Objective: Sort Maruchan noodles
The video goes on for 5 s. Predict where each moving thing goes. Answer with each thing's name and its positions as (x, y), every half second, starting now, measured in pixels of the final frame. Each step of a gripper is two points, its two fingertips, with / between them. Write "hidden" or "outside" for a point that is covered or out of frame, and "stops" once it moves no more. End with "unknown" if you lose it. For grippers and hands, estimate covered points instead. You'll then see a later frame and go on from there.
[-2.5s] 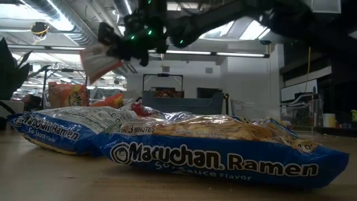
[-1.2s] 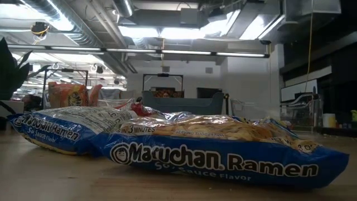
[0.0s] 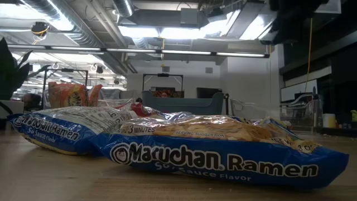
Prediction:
red ramen packet: (142, 113) (142, 113) (142, 113) (142, 113) (142, 113) (142, 113) (143, 111) (142, 109) (140, 109) (137, 109) (136, 106)
robot's left gripper: outside outside (197, 26)/(197, 26) (174, 55)/(174, 55) (125, 70)/(125, 70) (108, 100)/(108, 100) (110, 120)/(110, 120) (106, 131)/(106, 131) stops
robot's right gripper: (268, 33)/(271, 44) (233, 38)/(233, 51) (232, 66)/(234, 73) (219, 62)/(219, 68) (187, 61)/(189, 66) (159, 66)/(161, 65) (158, 90)/(158, 82) (170, 105)/(162, 88) (158, 101)/(151, 84) (147, 117)/(138, 99) (144, 131)/(133, 113)

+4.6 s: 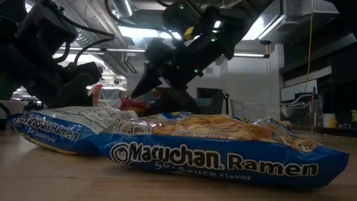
red ramen packet: (137, 109) (136, 105) (136, 102) (146, 85) (209, 54) (259, 68) (272, 83) (277, 95) (282, 108) (272, 110) (265, 115)
robot's left gripper: (105, 133)/(105, 133) (105, 132)/(105, 132) (109, 119)/(109, 119) (120, 42)/(120, 42) (117, 21)/(117, 21) (117, 22)/(117, 22) (117, 25)/(117, 25) (117, 26)/(117, 26) (117, 27)/(117, 27) (118, 28)/(118, 28) (116, 42)/(116, 42)
robot's right gripper: (143, 117)/(134, 99) (143, 130)/(134, 114) (145, 120)/(142, 113) (157, 95)/(156, 90) (217, 58)/(218, 54) (269, 72)/(272, 69) (295, 100)/(298, 96) (289, 110)/(292, 106) (284, 114)/(288, 111) (268, 115)/(276, 107) (252, 90)/(261, 86)

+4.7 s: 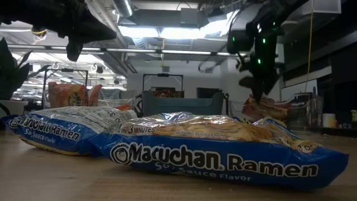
robot's left gripper: (117, 33)/(117, 33) (119, 58)/(119, 58) (138, 87)/(138, 87) (148, 102)/(148, 102) (146, 117)/(146, 117) (140, 126)/(140, 126) (136, 132)/(136, 132) (130, 135)/(130, 135) stops
robot's right gripper: (258, 102)/(266, 96) (240, 77)/(249, 78) (209, 53)/(215, 59) (203, 59)/(210, 64) (207, 72)/(214, 76) (195, 71)/(204, 77) (178, 89)/(190, 95) (169, 79)/(177, 87) (162, 88)/(169, 95) (160, 95)/(168, 101) (155, 104)/(163, 110)

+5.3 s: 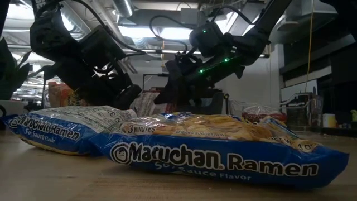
red ramen packet: (153, 109) (161, 103) (231, 78) (284, 75) (303, 96) (307, 104) (306, 114) stops
robot's left gripper: (131, 134)/(131, 134) (140, 116)/(140, 116) (147, 69)/(147, 69) (145, 69)/(145, 69) (143, 73)/(143, 73) (143, 73)/(143, 73) (147, 69)/(147, 69) (172, 67)/(172, 67) (205, 98)/(205, 98) (202, 128)/(202, 128) (196, 136)/(196, 136)
robot's right gripper: (155, 103)/(160, 106) (162, 97)/(166, 100) (216, 59)/(220, 60) (281, 63)/(287, 64) (303, 85)/(312, 85) (301, 85)/(315, 85) (267, 63)/(282, 62) (236, 75)/(241, 73) (242, 102)/(247, 99) (238, 99)/(245, 99) (237, 96)/(250, 102)

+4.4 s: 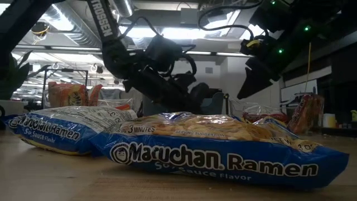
red ramen packet: hidden hidden hidden hidden hidden hidden hidden hidden (211, 112) (216, 83) (236, 62)
robot's left gripper: (206, 122)/(206, 122) (197, 135)/(197, 135) (196, 136)/(196, 136) (196, 136)/(196, 136) (196, 137)/(196, 137) (196, 138)/(196, 138) (195, 138)/(195, 138) (196, 137)/(196, 137) (188, 106)/(188, 106) (183, 61)/(183, 61) (179, 57)/(179, 57)
robot's right gripper: (238, 99)/(243, 98) (237, 96)/(249, 100) (237, 111)/(253, 116) (228, 120)/(244, 126) (231, 113)/(247, 120) (231, 116)/(246, 126) (222, 118)/(235, 130) (221, 122)/(230, 130) (217, 116)/(225, 124) (213, 77)/(218, 86) (249, 47)/(254, 54)

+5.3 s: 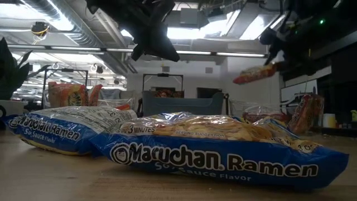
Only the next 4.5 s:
red ramen packet: (256, 74) (259, 98) (259, 102) (259, 105) stops
blue ramen packet with white label: (70, 130) (70, 130) (70, 130) (70, 130) (70, 130) (70, 130) (70, 130) (61, 130) stops
robot's left gripper: (178, 58)/(178, 58) (177, 58)/(177, 58) (176, 59)/(176, 59) (174, 63)/(174, 63) (165, 77)/(165, 77) (157, 98)/(157, 98) (154, 127)/(154, 127) (143, 133)/(143, 133) stops
robot's right gripper: (263, 65)/(270, 70) (265, 90)/(273, 93) (264, 101)/(276, 105) (265, 81)/(281, 83) (233, 60)/(242, 72) (217, 84)/(229, 95) (212, 95)/(224, 106) (200, 106)/(211, 120) (190, 119)/(200, 136) (179, 120)/(189, 140)

